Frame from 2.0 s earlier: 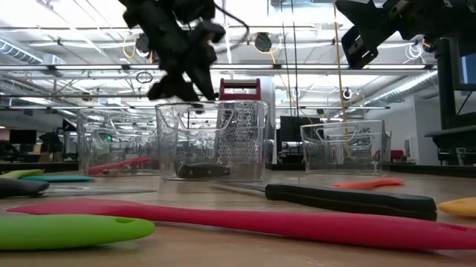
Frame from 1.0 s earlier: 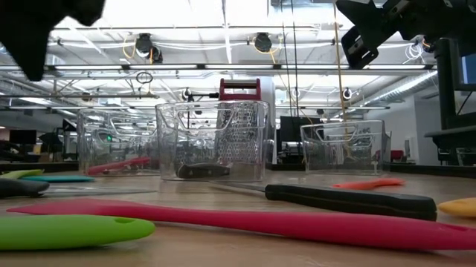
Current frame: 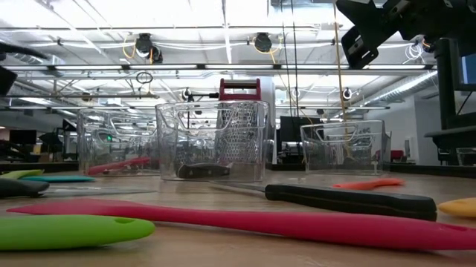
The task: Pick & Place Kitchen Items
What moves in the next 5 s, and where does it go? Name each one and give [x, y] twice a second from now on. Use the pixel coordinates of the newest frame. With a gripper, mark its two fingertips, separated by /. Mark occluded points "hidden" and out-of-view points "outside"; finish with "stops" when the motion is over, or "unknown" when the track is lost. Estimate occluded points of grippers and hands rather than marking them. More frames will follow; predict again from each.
robot's left gripper: outside outside outside outside outside [120, 40]/[120, 32] outside outside outside outside outside
robot's right gripper: outside/[335, 18] outside/[335, 18] outside/[334, 18] outside/[334, 18] outside/[334, 15] outside outside outside outside outside outside

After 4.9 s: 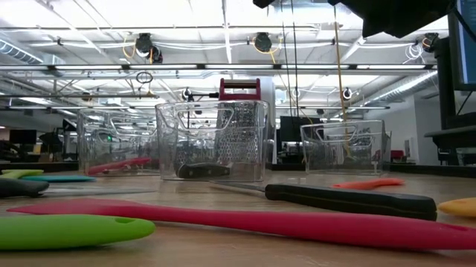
robot's right gripper: outside outside outside outside outside/[230, 40] [264, 11]/[256, 22] outside/[256, 0] outside outside outside [245, 7]/[245, 13]

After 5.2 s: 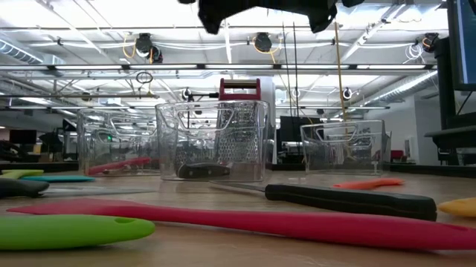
small black-handled knife: hidden hidden [244, 40] [255, 63] [251, 72] [227, 74] [233, 101] [229, 119] [216, 139] [215, 145] [215, 161]
robot's left gripper: outside [209, 26]/[207, 15] [173, 44]/[168, 31] [172, 46]/[166, 34] [172, 46]/[166, 34] [172, 47]/[166, 35] [171, 45]/[164, 32] [171, 44]/[162, 30] [166, 40]/[155, 24] stops
robot's right gripper: [246, 11]/[246, 17] [231, 46]/[234, 51] [236, 90]/[239, 97] [247, 63]/[251, 71] [243, 58]/[247, 66] [214, 62]/[218, 70] [228, 94]/[233, 101] [230, 105]/[236, 112] [226, 115]/[234, 123] [225, 118]/[234, 127] [228, 106]/[236, 116]

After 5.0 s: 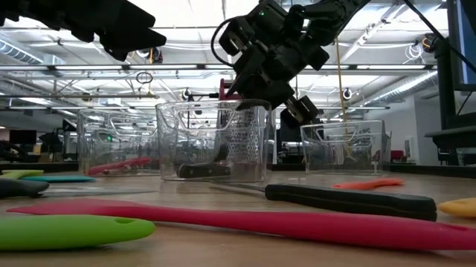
long knife with thick black handle: [65, 190] [65, 190] [65, 190] [65, 190] [65, 190] [65, 190] [65, 190] [65, 190] [65, 190] [66, 190] [65, 145]
robot's left gripper: [166, 40]/[155, 23] [165, 40]/[153, 22] [152, 46]/[132, 19] [146, 63]/[130, 34] [120, 117]/[111, 95] [71, 152]/[58, 141] [37, 157]/[14, 141] [51, 157]/[29, 142] [25, 206]/outside [37, 210]/[4, 223] [36, 184]/[30, 185]
robot's right gripper: [228, 106]/[236, 116] [243, 65]/[244, 66] [293, 21]/[293, 21] [344, 3]/[344, 3] outside [378, 9]/[378, 9] [377, 6]/[377, 6] [377, 6]/[377, 6] [376, 1]/[375, 2] outside outside

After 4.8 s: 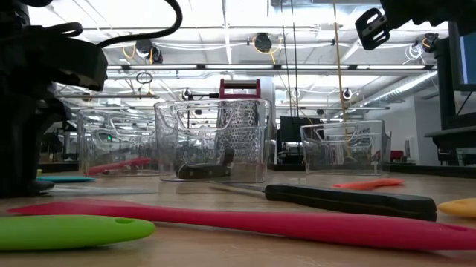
long knife with thick black handle: [67, 189] [63, 78] hidden hidden hidden hidden hidden [34, 186] [40, 186] stops
robot's left gripper: [32, 211]/[26, 213] [102, 77]/[100, 71] outside outside outside outside outside outside [185, 10]/[185, 8] [81, 94]/[80, 93] [71, 135]/[43, 137]
robot's right gripper: outside outside outside outside outside outside/[242, 19] [227, 16]/[229, 39] [234, 50]/[234, 51] [237, 50]/[237, 52] [237, 45]/[237, 48] [237, 41]/[236, 45]

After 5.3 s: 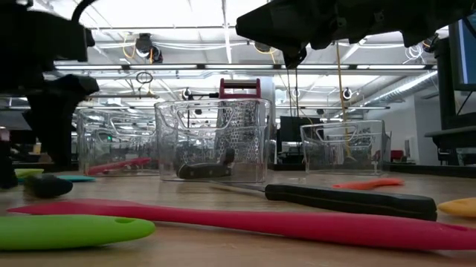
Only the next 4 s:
long knife with thick black handle: [43, 186] [43, 186] [57, 176] [70, 167] [93, 98] [155, 56] [189, 42] [213, 118] [230, 170]
robot's left gripper: [73, 170]/[21, 190] [87, 181]/[25, 203] [79, 205]/[42, 211] [87, 186]/[69, 190] [109, 94]/[91, 95] [177, 48]/[167, 54] [213, 39]/[207, 45] [211, 46]/[209, 48] [219, 70]/[218, 70]
robot's right gripper: [237, 41]/[236, 45] [236, 39]/[236, 43] [236, 39]/[236, 43] [236, 39]/[236, 43] [236, 37]/[236, 41] [251, 14]/[249, 19] [247, 25]/[246, 29] [245, 32]/[244, 60] [246, 47]/[246, 73]

